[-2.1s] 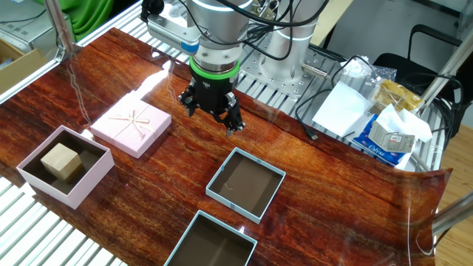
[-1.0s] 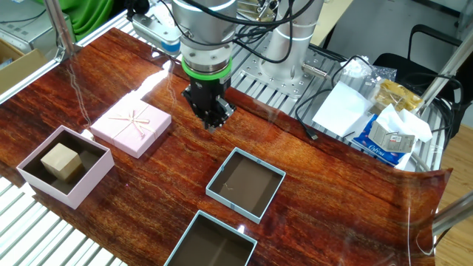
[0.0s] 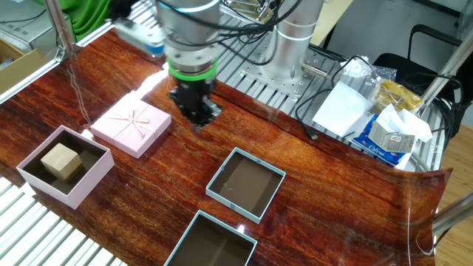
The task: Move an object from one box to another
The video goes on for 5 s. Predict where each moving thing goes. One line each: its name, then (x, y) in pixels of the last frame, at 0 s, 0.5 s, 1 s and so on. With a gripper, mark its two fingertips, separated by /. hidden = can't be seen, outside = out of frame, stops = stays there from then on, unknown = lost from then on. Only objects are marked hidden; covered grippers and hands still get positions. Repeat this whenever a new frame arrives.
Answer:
gripper: (196, 129)/(196, 129) (176, 131)/(176, 131) (161, 133)/(161, 133) (146, 137)/(146, 137) (135, 141)/(135, 141) (140, 144)/(140, 144) stops

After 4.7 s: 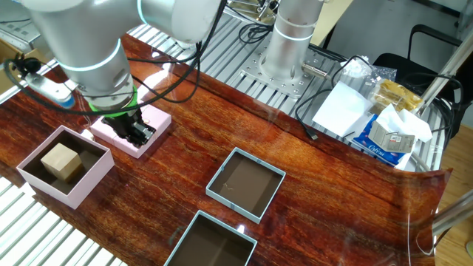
gripper: (139, 145)/(139, 145) (140, 144)/(140, 144) (139, 145)/(139, 145) (138, 145)/(138, 145) (139, 144)/(139, 144) (134, 143)/(134, 143) (117, 145)/(117, 145) (102, 144)/(102, 144) (89, 146)/(89, 146) (80, 147)/(80, 147) (76, 150)/(71, 147)

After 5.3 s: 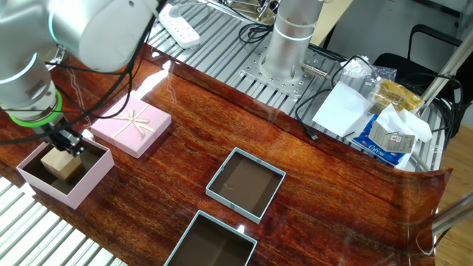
gripper: (74, 152)/(67, 148) (73, 156)/(60, 149) (69, 159)/(55, 151) (69, 161)/(49, 150) (68, 162)/(48, 151) (69, 165)/(44, 149) (71, 166)/(46, 151) (75, 168)/(51, 152) stops

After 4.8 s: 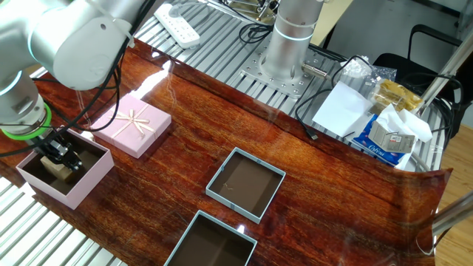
wooden cube: (61, 163) (64, 166) (64, 165) (68, 163) (73, 160) (78, 157) (77, 151) (83, 151) (94, 159) (104, 170) (114, 180)
gripper: (76, 168)/(52, 154) (73, 167)/(56, 157) (73, 166)/(56, 157) (75, 166)/(59, 157) (83, 164)/(65, 153) (87, 160)/(69, 149) (87, 152)/(68, 141) (92, 151)/(73, 139) (101, 158)/(83, 146) (112, 170)/(95, 157) (124, 185)/(108, 171)

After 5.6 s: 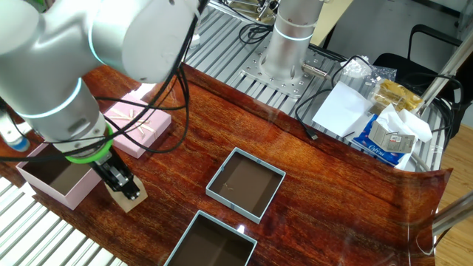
wooden cube: (126, 193) (126, 193) (127, 192) (127, 192) (127, 192) (126, 193) (127, 192) (127, 195) (130, 200) (135, 210) (145, 222)
gripper: (134, 195)/(120, 180) (136, 196)/(122, 180) (137, 195)/(122, 180) (136, 195)/(119, 182) (138, 194)/(120, 181) (136, 196)/(118, 183) (136, 195)/(119, 182) (137, 193)/(120, 181) (139, 204)/(121, 191) (146, 213)/(128, 199) (158, 223)/(139, 209)

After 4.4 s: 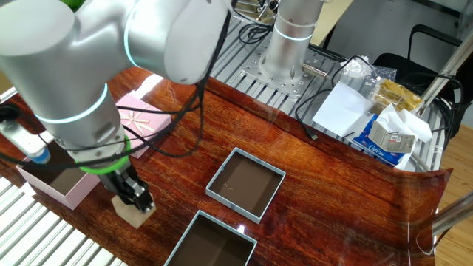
wooden cube: (134, 208) (141, 220) (163, 230) (180, 232) (195, 233) (205, 236) (211, 242) (213, 248) (212, 253) (212, 257) (211, 259)
gripper: (145, 210)/(127, 197) (155, 221)/(135, 207) (173, 229)/(152, 215) (192, 233)/(170, 217) (208, 232)/(186, 217) (218, 235)/(196, 220) (227, 241)/(205, 225) (228, 248)/(206, 232) (228, 253)/(207, 237) (228, 257)/(207, 241) (227, 259)/(207, 243)

